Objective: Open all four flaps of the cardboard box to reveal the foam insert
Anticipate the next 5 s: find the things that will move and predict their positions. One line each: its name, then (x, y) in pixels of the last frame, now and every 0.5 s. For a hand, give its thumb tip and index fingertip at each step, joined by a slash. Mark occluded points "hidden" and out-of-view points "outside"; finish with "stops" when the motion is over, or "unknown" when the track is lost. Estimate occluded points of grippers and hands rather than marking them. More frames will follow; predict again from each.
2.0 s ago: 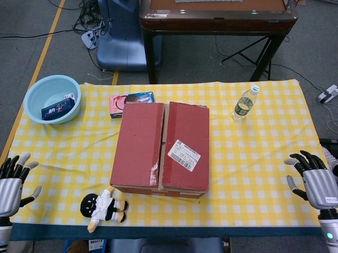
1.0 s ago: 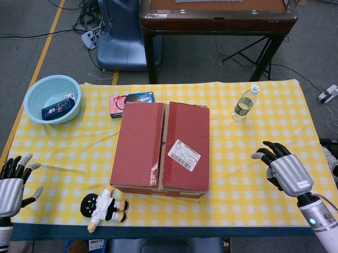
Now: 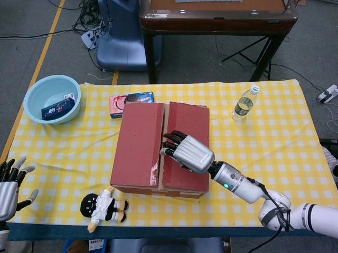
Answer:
red cardboard box: (162, 150) (162, 150) (162, 150) (163, 149) (168, 148) (172, 148) (169, 151) (172, 151) stops
left hand: (37, 190)/(35, 168) (34, 190)/(32, 168) (36, 190)/(34, 168) (39, 188)/(37, 166) (41, 188)/(39, 166) (44, 187)/(42, 165) (54, 179)/(56, 158) (75, 162)/(83, 144) (112, 152)/(126, 143) (144, 156)/(159, 150) (153, 157)/(165, 153)
right hand: (178, 161)/(161, 153) (170, 158)/(154, 152) (172, 155)/(158, 149) (186, 147)/(170, 139) (215, 143)/(198, 132) (249, 149)/(231, 136) (266, 158)/(250, 145) (271, 165)/(259, 153) (279, 169)/(265, 157) (283, 171)/(268, 159) (285, 173)/(270, 160)

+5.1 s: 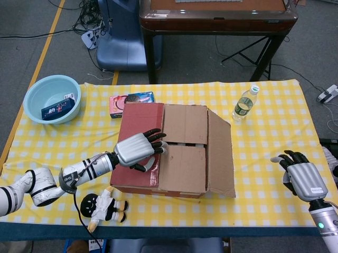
red cardboard box: (173, 151) (173, 151) (173, 150) (172, 149) (170, 148) (164, 147) (165, 151) stops
left hand: (154, 158)/(165, 153) (156, 160)/(163, 157) (156, 158)/(162, 155) (146, 149)/(151, 145) (130, 133)/(135, 129) (114, 123)/(119, 118) (100, 121)/(106, 117) (82, 127)/(82, 112) (54, 141)/(50, 124) (43, 155)/(37, 138) (42, 158)/(37, 141)
right hand: (286, 173)/(271, 160) (287, 174)/(272, 161) (287, 173)/(273, 161) (286, 172)/(271, 160) (285, 172)/(270, 159) (285, 172)/(271, 159) (287, 171)/(272, 159) (281, 165)/(269, 154) (266, 156)/(255, 144) (231, 148)/(218, 131) (203, 146)/(186, 121)

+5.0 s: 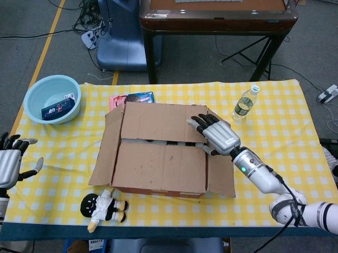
red cardboard box: (165, 151) (165, 151) (165, 151) (165, 149) (165, 141) (165, 138) (165, 149) stops
left hand: (42, 158)/(37, 141) (43, 158)/(38, 141) (42, 158)/(37, 141) (39, 159)/(35, 141) (38, 160)/(34, 143) (37, 161)/(32, 143) (40, 161)/(35, 143) (40, 162)/(36, 145) (38, 164)/(34, 147) stops
right hand: (204, 147)/(187, 121) (197, 144)/(181, 117) (198, 138)/(182, 107) (202, 115)/(188, 80) (201, 92)/(192, 60) (202, 90)/(193, 61) (207, 109)/(194, 89) (215, 137)/(200, 129) (209, 148)/(194, 143) (205, 149)/(192, 145) (204, 150)/(192, 145)

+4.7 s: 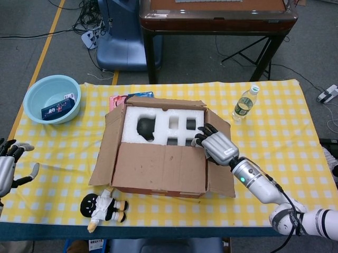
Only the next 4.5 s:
red cardboard box: (165, 149) (165, 149) (165, 149) (165, 149) (165, 149) (165, 149) (165, 149) (164, 151) (163, 166) (163, 164)
left hand: (38, 163)/(34, 148) (38, 163)/(34, 148) (39, 164)/(35, 149) (41, 163)/(38, 148) (46, 164)/(43, 149) stops
right hand: (205, 149)/(193, 145) (204, 151)/(191, 145) (205, 153)/(193, 147) (210, 153)/(195, 146) (223, 152)/(203, 147) (229, 160)/(204, 154) (224, 176)/(200, 174) (222, 188)/(196, 195) (226, 194)/(200, 202) (236, 179)/(211, 182)

